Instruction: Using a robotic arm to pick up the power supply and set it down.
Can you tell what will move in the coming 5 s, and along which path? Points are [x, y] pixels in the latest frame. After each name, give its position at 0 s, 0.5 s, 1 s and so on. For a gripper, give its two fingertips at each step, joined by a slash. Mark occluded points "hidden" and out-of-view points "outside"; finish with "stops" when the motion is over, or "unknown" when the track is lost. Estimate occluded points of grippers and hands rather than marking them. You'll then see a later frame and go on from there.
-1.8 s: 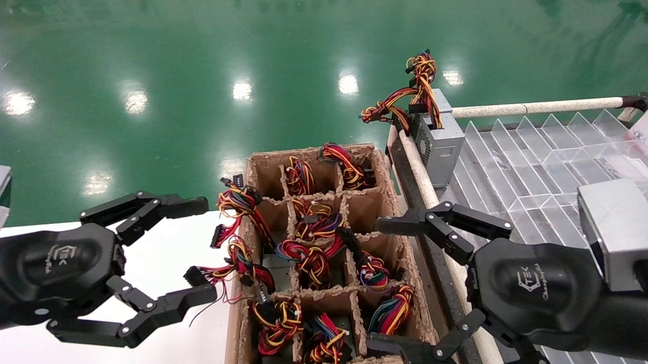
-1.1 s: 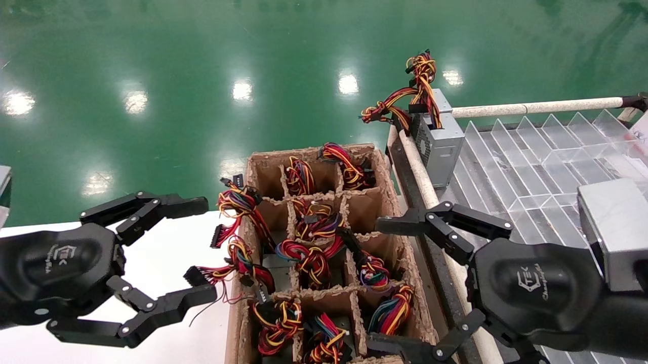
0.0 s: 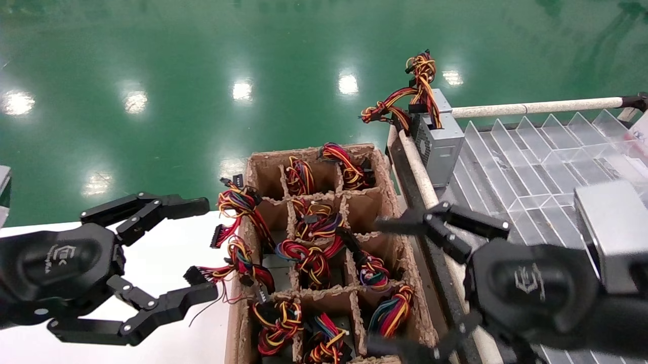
grey power supply with coloured cables: [353, 185] [353, 185] [353, 185] [353, 185] [353, 185] [353, 185] [354, 184] [360, 164] [389, 153] [435, 153] [485, 162]
robot's left gripper: [213, 286]/[207, 201] [219, 277]/[212, 206] [226, 256]/[222, 220] [227, 242]/[226, 232] stops
robot's right gripper: [387, 307]/[395, 225] [381, 228]/[401, 177] [362, 185]/[386, 146] [341, 166]/[363, 131] [337, 164]/[356, 135] [337, 161]/[347, 146] [342, 152]/[345, 147] [356, 94]/[358, 92] [399, 33]/[401, 30] [474, 45]/[476, 41] [531, 72]/[533, 70]

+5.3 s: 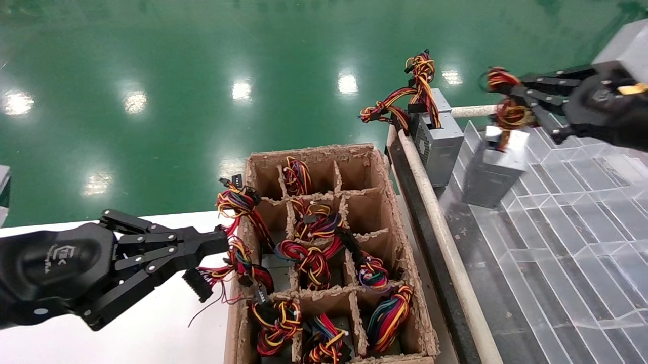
grey power supply with coloured cables: [496, 160] [474, 160] [453, 160] [448, 164] stops
robot's left gripper: [227, 239]/[227, 235] [227, 239]/[227, 235] [227, 239]/[227, 235] [227, 239]/[227, 235] [227, 239]/[227, 235] [227, 239]/[227, 235] [227, 239]/[227, 235] [227, 239]/[227, 235] [227, 239]/[227, 235] [227, 241]/[227, 233] [227, 252]/[224, 223]
robot's right gripper: [511, 84]/[513, 81] [473, 83]/[475, 81] [460, 79]/[462, 77] [449, 101]/[451, 99] [443, 107]/[445, 104] [436, 104]/[445, 92] [413, 129]/[433, 99] [394, 178]/[417, 135] [381, 226]/[400, 173] [378, 283]/[390, 212] [388, 337]/[391, 244]

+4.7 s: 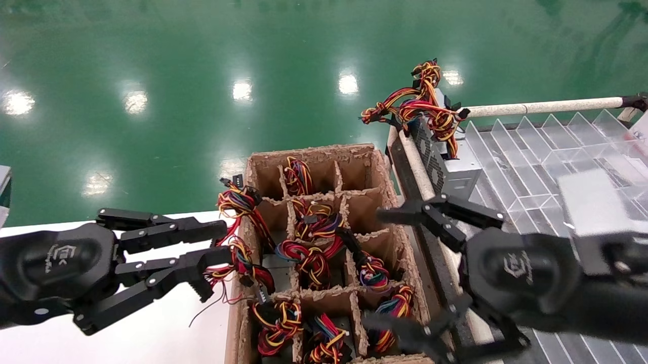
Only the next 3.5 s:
robot's left gripper: [227, 244]/[226, 230] [225, 260]/[221, 217] [217, 279]/[211, 205] [213, 286]/[206, 201] stops
robot's right gripper: [381, 309]/[389, 228] [390, 341]/[392, 246] [388, 335]/[391, 243] stops

